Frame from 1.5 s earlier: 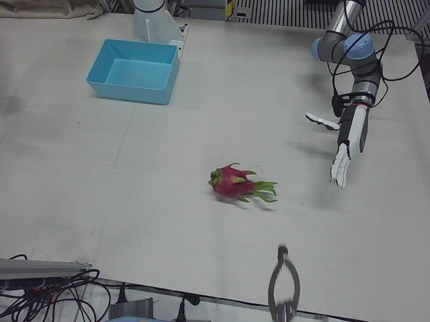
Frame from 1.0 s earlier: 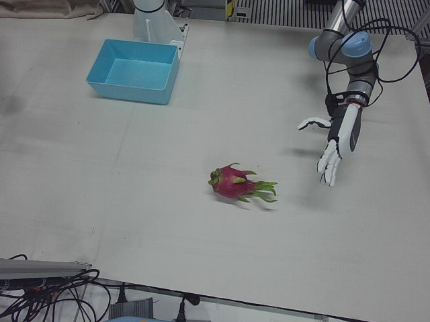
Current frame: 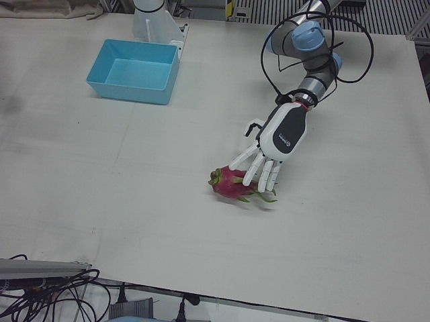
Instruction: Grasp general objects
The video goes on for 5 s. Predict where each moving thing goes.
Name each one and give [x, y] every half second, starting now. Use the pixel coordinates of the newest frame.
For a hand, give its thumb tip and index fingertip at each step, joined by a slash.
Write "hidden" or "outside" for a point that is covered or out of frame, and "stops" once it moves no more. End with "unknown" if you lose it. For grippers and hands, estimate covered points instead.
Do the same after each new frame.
pink dragon fruit: [239, 184] [239, 184] [239, 184] [239, 184] [239, 184] [239, 184] [239, 185] [239, 185] [238, 184] [237, 182] [237, 169]
five-fingered robot hand: [246, 135]/[230, 168] [234, 137]/[216, 171] [221, 140]/[202, 175] [209, 142]/[188, 178] [209, 146]/[190, 188] [211, 151]/[193, 194] [214, 156]/[194, 197] [216, 160]/[196, 201] [218, 163]/[201, 198] [219, 166]/[207, 192] [215, 162]/[210, 183]

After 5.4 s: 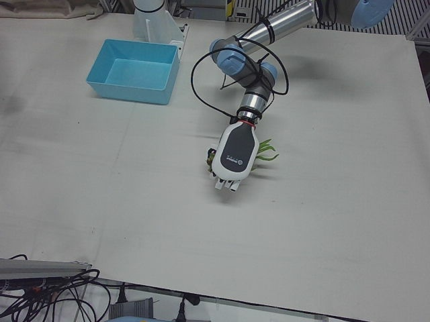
pink dragon fruit: [237, 158] [220, 143] [195, 121] [169, 98] [152, 78] [142, 61] [132, 43] [128, 40] [132, 53] [135, 66] hidden
five-fingered robot hand: [212, 160]/[212, 176] [194, 142]/[193, 160] [171, 114]/[165, 134] [147, 83]/[135, 105] [133, 59]/[115, 79] [128, 41]/[105, 56] [122, 24]/[95, 32] [118, 14]/[83, 18] [115, 13]/[70, 13] [113, 12]/[57, 8] [129, 35]/[73, 36]

